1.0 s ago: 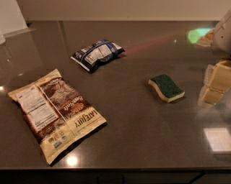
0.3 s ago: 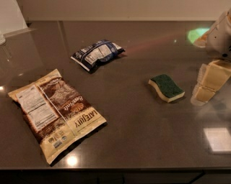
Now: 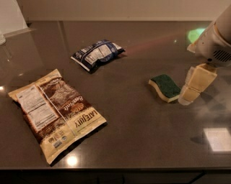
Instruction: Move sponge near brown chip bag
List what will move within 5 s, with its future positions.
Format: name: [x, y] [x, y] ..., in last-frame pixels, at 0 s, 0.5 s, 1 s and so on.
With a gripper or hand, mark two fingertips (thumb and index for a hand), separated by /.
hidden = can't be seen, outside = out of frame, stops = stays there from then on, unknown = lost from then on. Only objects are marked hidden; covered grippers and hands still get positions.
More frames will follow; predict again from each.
green and yellow sponge: [167, 88] [167, 88] [167, 88] [167, 88] [167, 88] [167, 87] [166, 86] [160, 84] [147, 79] [128, 78] [119, 79]
robot gripper: [183, 103]/[188, 49] [167, 103]/[179, 57] [160, 102]/[175, 60] [160, 101]/[176, 65] [160, 99]/[175, 70] [161, 97]/[172, 74] [161, 96]/[170, 78] [157, 94]/[164, 76] [145, 88]/[151, 71] [127, 87]/[133, 69] [118, 88]/[123, 70]
blue-gloved human hand: outside outside [91, 9]/[89, 13] [108, 12]/[106, 16] [125, 10]/[123, 14] [141, 7]/[139, 11] [157, 3]/[155, 7] [159, 2]/[157, 7] [158, 2]/[156, 6] [166, 6]/[163, 10] outside

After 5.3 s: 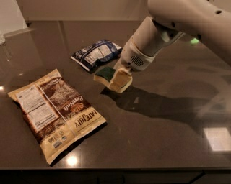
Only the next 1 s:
green and yellow sponge: [113, 80] [113, 85] [113, 92]
robot gripper: [112, 89]/[117, 71] [113, 94]/[119, 70] [112, 101]/[121, 62]

